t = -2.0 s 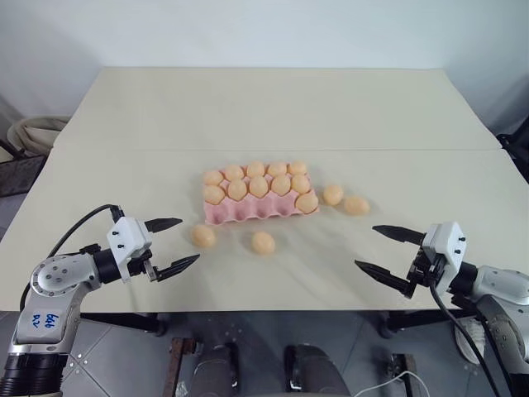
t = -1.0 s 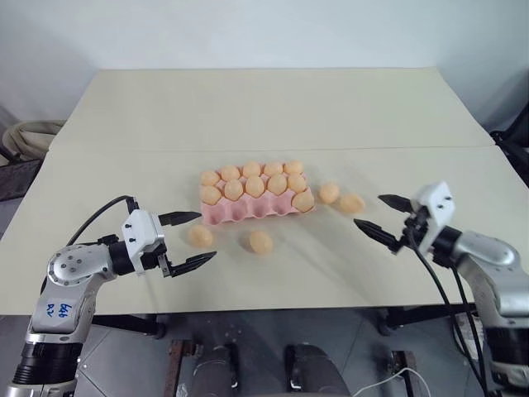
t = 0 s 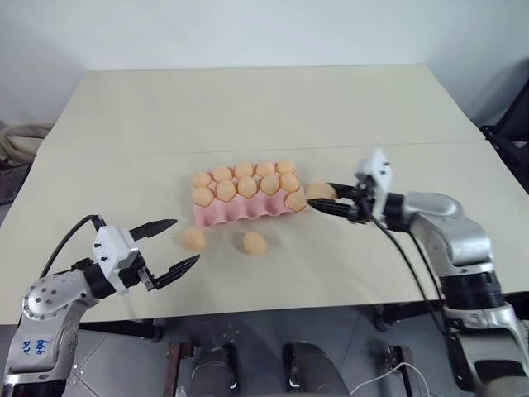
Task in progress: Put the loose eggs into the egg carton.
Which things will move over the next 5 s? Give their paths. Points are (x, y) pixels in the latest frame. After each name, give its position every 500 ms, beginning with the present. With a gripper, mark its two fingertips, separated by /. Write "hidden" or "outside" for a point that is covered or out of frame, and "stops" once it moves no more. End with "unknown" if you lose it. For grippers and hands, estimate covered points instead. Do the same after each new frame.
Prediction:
light brown egg: (322, 194) (271, 194) (284, 201) (283, 199) (284, 199) (283, 200) (281, 200) (277, 199) (275, 199) hidden (281, 200)
light brown egg: (322, 190) (325, 189) (331, 190) (330, 192) (331, 192) (329, 192) (328, 190) (312, 182) (275, 184) (256, 201) (259, 204)
light brown egg: (193, 239) (193, 239) (202, 235) (201, 235) (203, 235) (200, 235) (198, 236) (194, 236) (192, 238) (194, 238) (198, 237)
left gripper: (178, 221)/(200, 256) (184, 224)/(206, 260) (198, 216)/(217, 253) (204, 208)/(222, 243) (188, 206)/(207, 241) (185, 210)/(204, 244) (188, 210)/(208, 246) (195, 213)/(214, 251) (182, 217)/(203, 254) (174, 218)/(196, 254) (186, 218)/(202, 257)
right gripper: (326, 184)/(307, 201) (275, 184)/(258, 204) (312, 194)/(296, 224) (397, 210)/(368, 230) (425, 206)/(395, 231) (374, 185)/(348, 202) (338, 178)/(316, 192) (320, 176)/(302, 189) (279, 176)/(263, 194) (286, 192)/(271, 219) (350, 204)/(335, 241)

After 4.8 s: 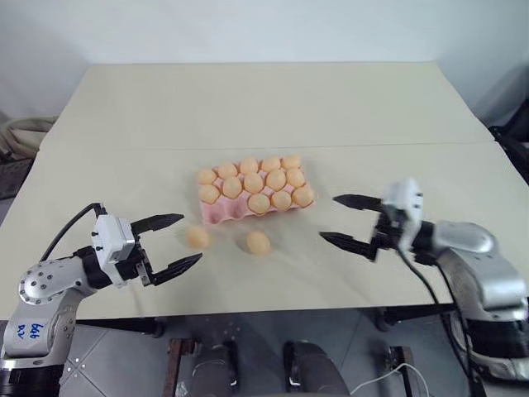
light brown egg: (281, 200) (282, 201) (284, 201) (286, 201) (286, 201) (287, 201) (287, 201) (289, 201) stops
light brown egg: (259, 203) (259, 204) (262, 204) (264, 203) (264, 203) (265, 203) (265, 203) (267, 203) (270, 203) stops
light brown egg: (258, 242) (258, 243) (261, 243) (266, 244) (281, 245) (287, 232) (298, 232) (307, 236) (316, 234) (292, 223) (260, 209)
light brown egg: (198, 237) (198, 237) (201, 237) (203, 237) (203, 236) (204, 235) hidden (207, 234) (211, 234) (204, 241) (193, 249)
left gripper: (184, 216)/(203, 254) (188, 222)/(201, 262) (223, 225)/(231, 265) (261, 229)/(266, 267) (276, 239)/(279, 259) (275, 238)/(280, 257) (278, 218)/(288, 250) (305, 211)/(316, 245) (318, 220)/(324, 241) (292, 209)/(300, 228) (258, 191)/(270, 213)
right gripper: (332, 198)/(319, 233) (375, 213)/(359, 253) (391, 223)/(374, 266) (388, 223)/(370, 267) (385, 222)/(365, 265) (383, 224)/(364, 266) (382, 227)/(364, 269) (383, 231)/(365, 272) (384, 232)/(365, 272) (379, 227)/(361, 267) (373, 221)/(356, 262)

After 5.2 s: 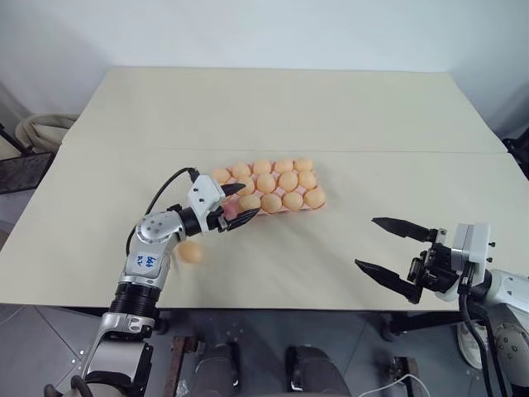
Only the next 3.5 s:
light brown egg: (250, 204) (243, 206) (241, 207) (240, 208) (241, 207) (244, 206) (242, 202) (239, 201)
light brown egg: (190, 251) (182, 261) (181, 262) (180, 262) (181, 254) (193, 213) (217, 204) (215, 204)
left gripper: (246, 185)/(260, 208) (213, 199)/(230, 230) (201, 217)/(217, 249) (188, 235)/(203, 268) (190, 240)/(202, 267) (203, 200)/(214, 221) (224, 193)/(235, 211) (217, 192)/(232, 219)
right gripper: (371, 219)/(355, 260) (362, 221)/(348, 264) (353, 223)/(343, 268) (345, 225)/(339, 272) (339, 225)/(334, 273) (342, 227)/(336, 275) (364, 212)/(348, 255) (371, 216)/(355, 256)

